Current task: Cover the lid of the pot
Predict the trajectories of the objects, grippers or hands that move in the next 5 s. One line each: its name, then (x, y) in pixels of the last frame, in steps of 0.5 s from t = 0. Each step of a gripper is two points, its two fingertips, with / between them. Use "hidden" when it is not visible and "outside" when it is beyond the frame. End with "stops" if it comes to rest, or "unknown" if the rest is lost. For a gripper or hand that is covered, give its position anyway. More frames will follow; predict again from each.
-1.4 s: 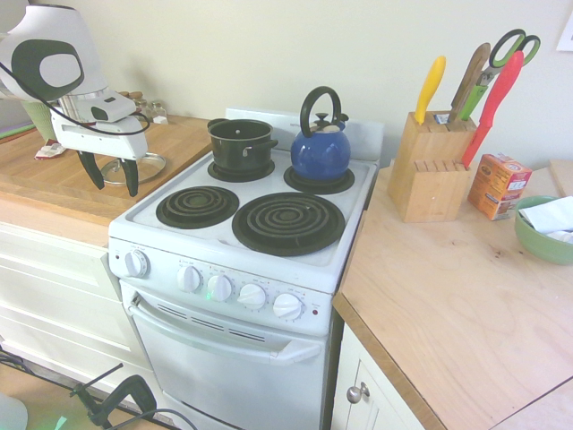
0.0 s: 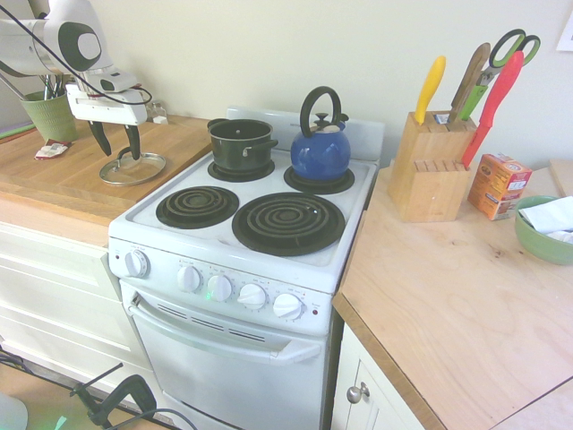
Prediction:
glass pot lid: (133, 168) (133, 168) (133, 168) (133, 168) (147, 154) (174, 130) (200, 109) (223, 116) (238, 124) (240, 125) (243, 127)
gripper: (137, 157)/(112, 154) (142, 156)/(119, 152) (138, 160)/(125, 157) (136, 157)/(131, 156) (135, 149)/(135, 149) (151, 102)/(151, 102) (201, 94)/(201, 94) (228, 103)/(228, 103) (245, 110)/(245, 110) (244, 111)/(244, 111) (250, 115)/(250, 115)

